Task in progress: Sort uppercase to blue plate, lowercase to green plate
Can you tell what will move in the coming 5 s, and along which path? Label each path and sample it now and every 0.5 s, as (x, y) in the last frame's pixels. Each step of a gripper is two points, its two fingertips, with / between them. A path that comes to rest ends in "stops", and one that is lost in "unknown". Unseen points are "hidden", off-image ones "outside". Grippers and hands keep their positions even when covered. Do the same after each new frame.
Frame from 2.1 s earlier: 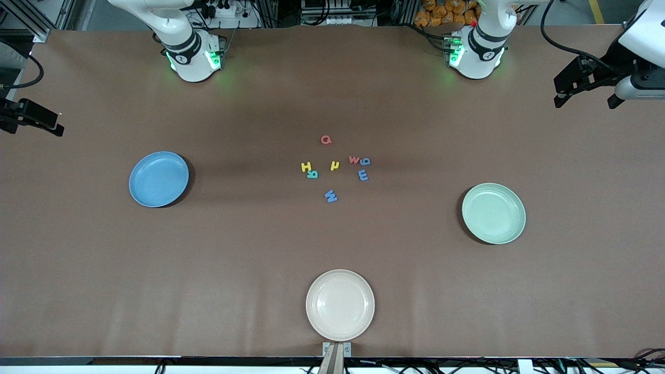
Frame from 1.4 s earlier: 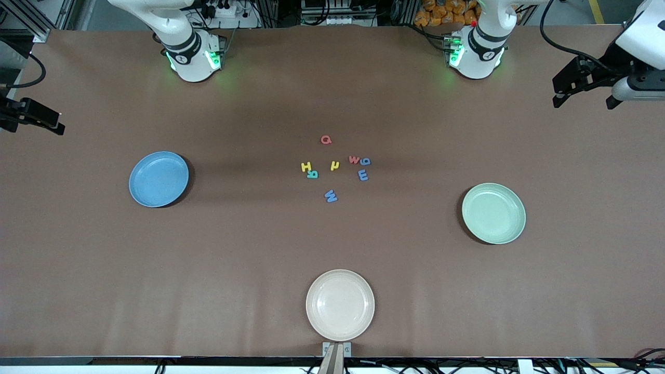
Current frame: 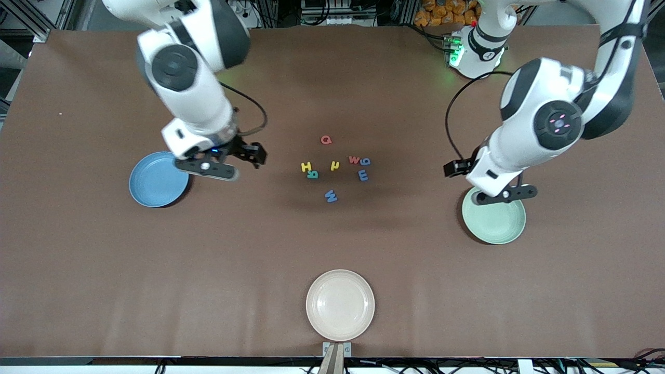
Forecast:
robot's left gripper: (450, 176)/(484, 170) (437, 181)/(468, 174) (433, 186)/(462, 179) (396, 190)/(420, 178) (377, 188)/(400, 175) (359, 185)/(382, 173) (353, 183)/(376, 172) (356, 182)/(374, 174) (360, 181)/(367, 177) (393, 195)/(400, 191) (471, 212)/(478, 207)
robot's right gripper: (224, 159)/(258, 165) (268, 171)/(298, 175) (287, 173)/(313, 173) (294, 174)/(316, 170) (296, 173)/(317, 168) (298, 171)/(318, 166) (298, 171)/(315, 166) (300, 170)/(313, 166) (299, 168)/(308, 165) (259, 175)/(268, 172) (189, 183)/(199, 180)

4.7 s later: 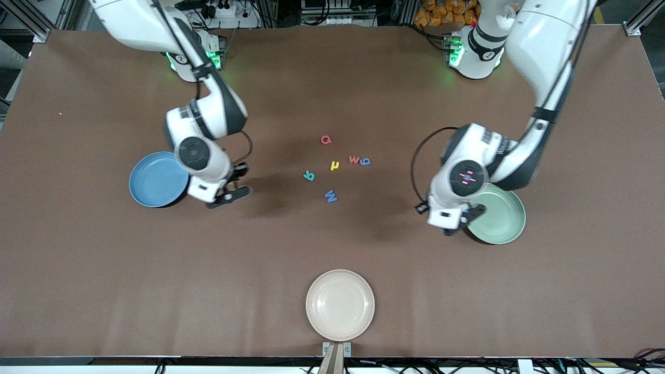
robot's left gripper: (428, 205)/(435, 200) (493, 211)/(501, 207) (482, 214)/(505, 201) (453, 211)/(478, 195) (424, 201)/(447, 184) (396, 190)/(416, 170) (368, 181)/(382, 160) (354, 175)/(367, 154) stops
robot's right gripper: (228, 181)/(237, 178) (171, 179)/(181, 176) (172, 177)/(181, 173) (165, 179)/(183, 172) (183, 184)/(202, 178) (210, 188)/(229, 186) (243, 185)/(262, 184) (274, 174)/(293, 175) (286, 179)/(303, 183) (292, 181)/(309, 187) (299, 180)/(315, 185)

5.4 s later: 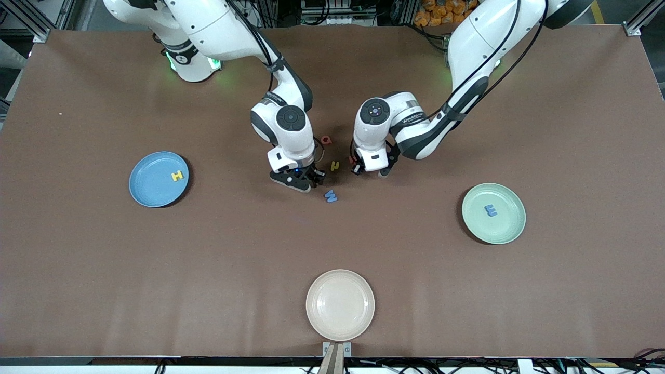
robot's left gripper: (360, 171)/(365, 164) (386, 190)/(389, 182) (454, 215)/(455, 206) (496, 220)/(498, 210) (483, 224)/(490, 199) (456, 216)/(467, 191) (404, 196)/(416, 173) (350, 179)/(358, 156) (335, 184)/(339, 160) (332, 182)/(336, 158) (330, 179)/(334, 155)
robot's right gripper: (299, 179)/(315, 185) (303, 177)/(318, 182) (304, 178)/(315, 182) (304, 178)/(314, 181) (304, 178)/(314, 181) (286, 188)/(296, 190) (251, 191)/(262, 192) (193, 197)/(204, 196) (153, 183)/(164, 181) (161, 167)/(172, 164) (154, 169)/(176, 164)

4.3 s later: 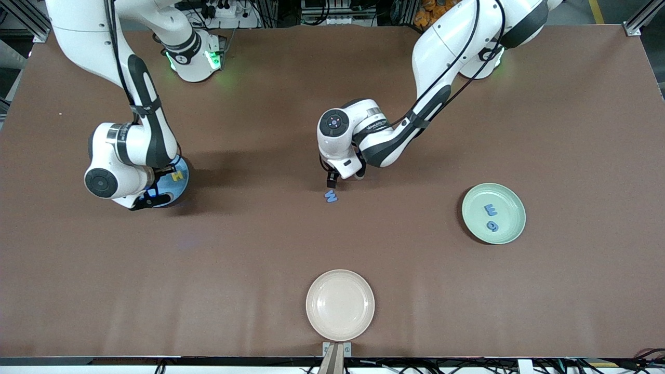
robot's left gripper: (333, 183)/(338, 159) (330, 180)/(335, 156) (331, 180)/(336, 156) (332, 180)/(336, 158) (332, 175)/(334, 164) (354, 196)/(354, 186) (438, 235)/(436, 223) (483, 231)/(482, 220) (486, 233)/(485, 206) (477, 230)/(477, 202) (470, 227)/(471, 199)
robot's right gripper: (160, 171)/(170, 169) (155, 168)/(175, 163) (157, 172)/(179, 167) (189, 170)/(210, 167) (211, 164)/(230, 162) (246, 157)/(264, 155) (280, 148)/(298, 145) (301, 144)/(318, 143) (317, 146)/(334, 146) stops

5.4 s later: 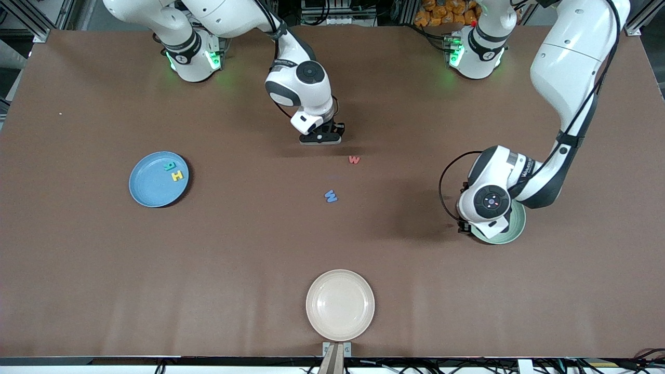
robot's left gripper: (462, 223)/(464, 196) (447, 216)/(451, 189) (430, 210)/(435, 183) (400, 197)/(406, 171) (361, 174)/(364, 150) (354, 165)/(356, 141) (354, 168)/(355, 144) (355, 169)/(356, 146) (355, 170)/(356, 146) (355, 170)/(356, 147) (355, 167)/(355, 158)
robot's right gripper: (321, 143)/(332, 143) (322, 143)/(332, 142) (315, 149)/(326, 149) (271, 174)/(282, 172) (209, 198)/(220, 194) (149, 200)/(160, 194) (139, 176)/(150, 171) (138, 172)/(154, 166) (145, 176)/(162, 170) (175, 183)/(192, 178) (221, 185)/(237, 183)

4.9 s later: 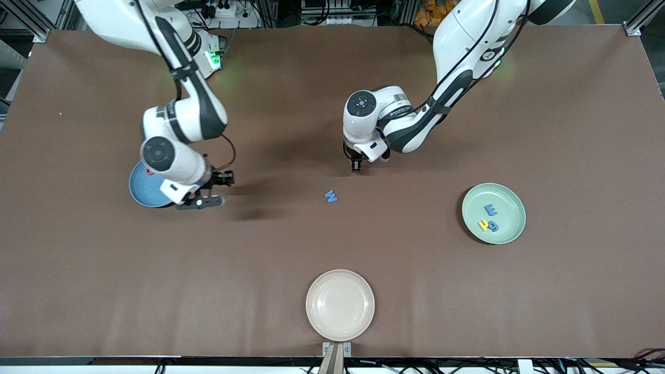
robot's left gripper: (355, 168)/(355, 157) (372, 178)/(371, 170) (452, 214)/(451, 206) (509, 223)/(507, 210) (517, 236)/(517, 208) (522, 224)/(534, 197) (530, 205)/(554, 183) (568, 175)/(606, 164) (553, 139)/(597, 137) (551, 131)/(597, 133) (558, 131)/(604, 133)
robot's right gripper: (212, 186)/(229, 184) (256, 186)/(274, 187) (286, 198)/(307, 196) (308, 201)/(328, 198) (320, 198)/(339, 194) (322, 200)/(339, 196) (323, 201)/(339, 197) (325, 200)/(339, 197) (329, 198)/(338, 196) (329, 199)/(338, 197) (307, 207)/(317, 204)

